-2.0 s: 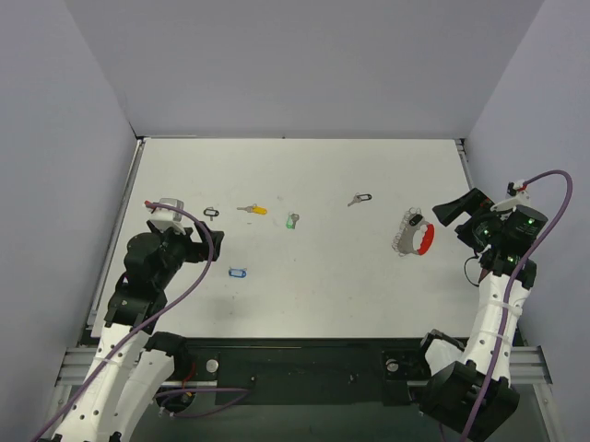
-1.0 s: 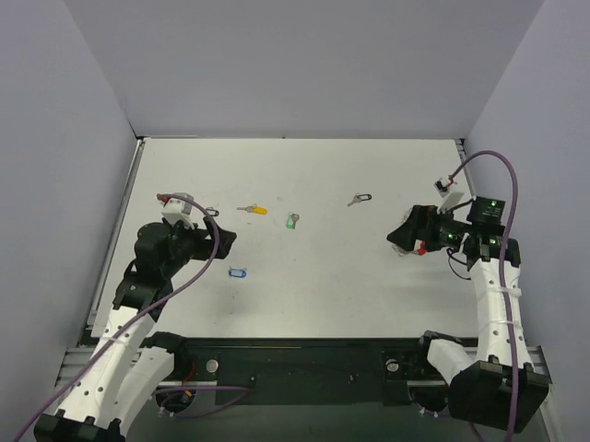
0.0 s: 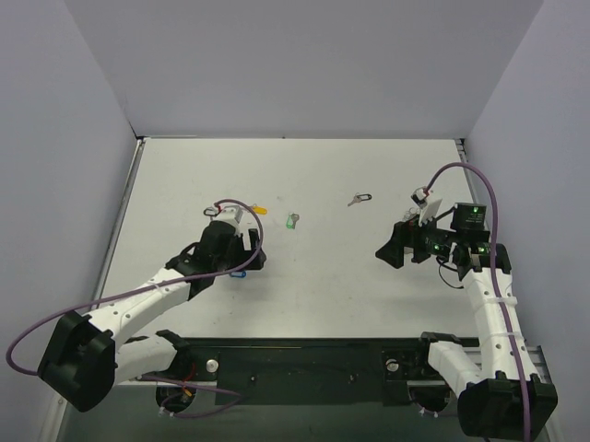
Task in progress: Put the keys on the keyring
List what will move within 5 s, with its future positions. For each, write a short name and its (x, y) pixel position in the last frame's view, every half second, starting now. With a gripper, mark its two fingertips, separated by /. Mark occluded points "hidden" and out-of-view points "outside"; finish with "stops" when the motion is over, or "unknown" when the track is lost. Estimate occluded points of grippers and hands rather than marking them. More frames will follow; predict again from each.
robot's left gripper: (237, 258)/(264, 257) (235, 260)/(262, 258) (229, 265)/(252, 263) (222, 263)/(231, 262) (224, 267)/(232, 266) (226, 267)/(230, 266) (226, 269)/(230, 268) (225, 268)/(229, 268) (226, 268)/(228, 268) (227, 268)/(227, 268) (271, 253)/(271, 253)
robot's right gripper: (377, 253)/(401, 241) (377, 253)/(400, 241) (376, 254)/(399, 241) (374, 256)/(396, 242) (373, 257)/(395, 243) (373, 257)/(395, 243) (373, 258)/(395, 243) (372, 259)/(394, 245) (372, 260)/(394, 245) (372, 260)/(394, 245) (370, 268)/(389, 249)

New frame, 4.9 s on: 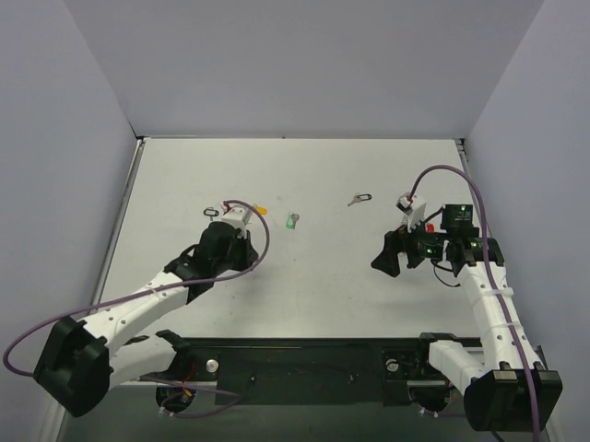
key with blue tag: hidden (330, 275) (342, 285) (346, 291) (347, 293) (348, 295) (348, 298) (349, 298) (349, 298) (349, 297) (369, 296)
robot's left gripper: (257, 255)/(257, 255) (328, 268)/(328, 268) (344, 276)/(344, 276) (347, 284)/(347, 284) (349, 285)/(349, 285) (350, 288)/(350, 288) (351, 290)/(351, 290) (351, 290)/(351, 290) (351, 289)/(351, 290) (342, 286)/(344, 295) (299, 264)/(310, 284)
robot's right gripper: (372, 264)/(392, 247) (367, 286)/(371, 256) (364, 298)/(362, 279) (362, 301)/(357, 281) (358, 300)/(355, 287) (358, 300)/(354, 287) (354, 298)/(352, 291) (353, 294)/(352, 292) (352, 293)/(352, 291) (352, 292)/(351, 289) (372, 292)/(372, 289)

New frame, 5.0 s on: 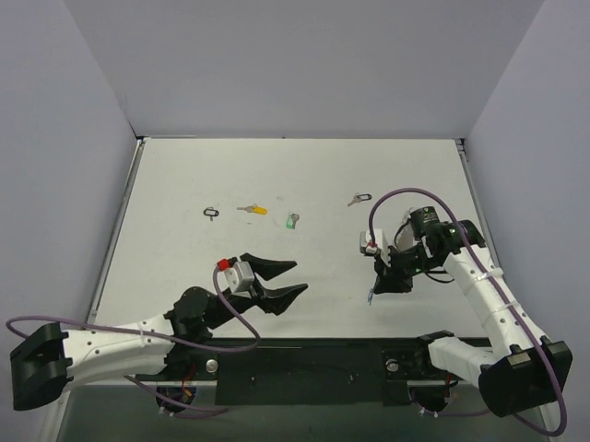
key with blue tag: (371, 296) (409, 304) (416, 298) (404, 288) (398, 283) stops
robot's left gripper: (296, 263)/(307, 284) (265, 271)/(281, 289) (264, 272)/(279, 290) (261, 271)/(277, 289) (261, 271)/(277, 289) (261, 271)/(277, 289) (263, 262)/(283, 279) (230, 225)/(254, 229) (220, 229)/(245, 238) stops
robot's right gripper: (374, 292)/(374, 289) (419, 302)/(420, 300) (422, 292)/(424, 291) (405, 278)/(407, 277) (399, 275)/(401, 274) (398, 276)/(403, 272) (408, 251)/(414, 247) (412, 229)/(421, 226) (409, 230)/(417, 228) (400, 259)/(405, 249) (410, 264)/(406, 248)

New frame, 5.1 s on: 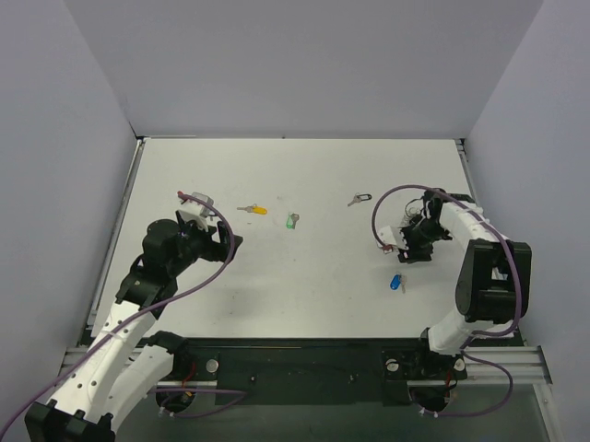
metal keyring holder with red handle: (413, 234) (413, 234) (407, 229) (403, 220) (401, 214) (379, 222) (345, 248) (334, 282) (331, 291) stops
robot's left gripper: (216, 229)/(241, 238) (216, 229)/(241, 238) (216, 230)/(241, 238) (216, 230)/(241, 238) (218, 230)/(242, 239) (226, 232)/(246, 242) (261, 244)/(269, 259) (306, 267)/(311, 281) (321, 268)/(326, 279) (329, 271)/(332, 278) (334, 272)/(336, 276)
robot's right gripper: (409, 262)/(404, 249) (406, 258)/(402, 249) (405, 254)/(403, 252) (406, 237)/(406, 235) (408, 210)/(408, 208) (392, 204)/(393, 202) (346, 240)/(346, 238) (337, 270)/(337, 267) (337, 277)/(336, 275) stops

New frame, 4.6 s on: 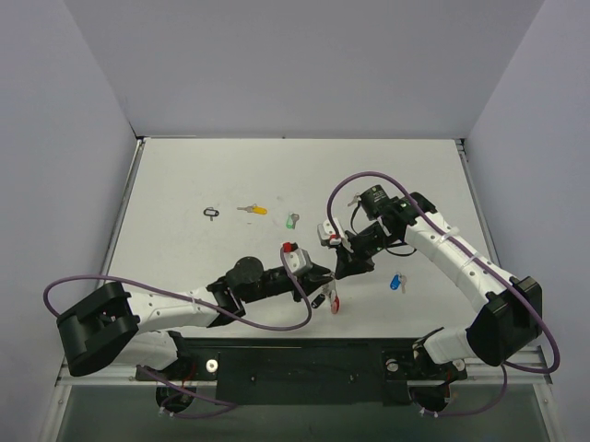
metal keyring holder with red handle: (331, 295) (332, 295) (331, 296) (323, 295) (318, 294) (323, 295) (330, 291) (333, 286) stops
robot's left gripper: (330, 271)/(332, 277) (334, 273)/(335, 276) (334, 276)/(334, 276) (321, 275)/(321, 275) (324, 274)/(324, 274) (325, 275)/(325, 275) (305, 258)/(313, 275) (317, 270)/(323, 283) (331, 272)/(334, 280) (335, 274)/(336, 279) (337, 276)/(337, 277)

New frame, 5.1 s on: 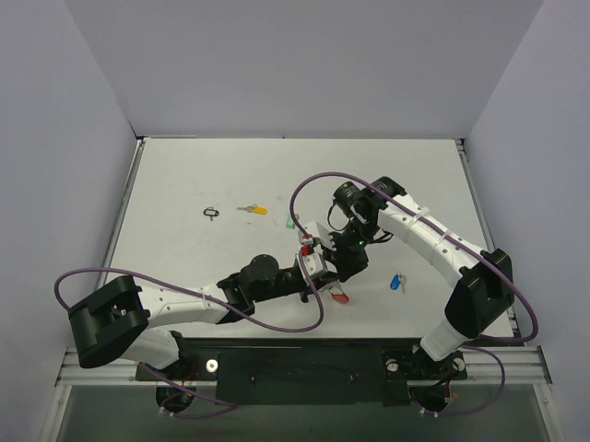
metal keyring holder with red handle: (335, 289) (330, 288) (329, 289) (327, 287) (325, 285) (322, 285) (321, 284) (322, 285) stops
robot's left gripper: (337, 277)/(337, 277) (331, 276)/(331, 276) (331, 271)/(331, 271) (327, 270)/(327, 270) (322, 267)/(322, 267) (321, 265)/(321, 265) (319, 264)/(319, 264) (321, 268)/(321, 268) stops
robot's right gripper: (341, 281)/(340, 279) (347, 280)/(345, 271) (353, 277)/(350, 266) (356, 273)/(354, 260) (354, 274)/(353, 258) (352, 267)/(351, 249) (341, 276)/(336, 258) (333, 276)/(329, 263) (328, 276)/(325, 266) stops

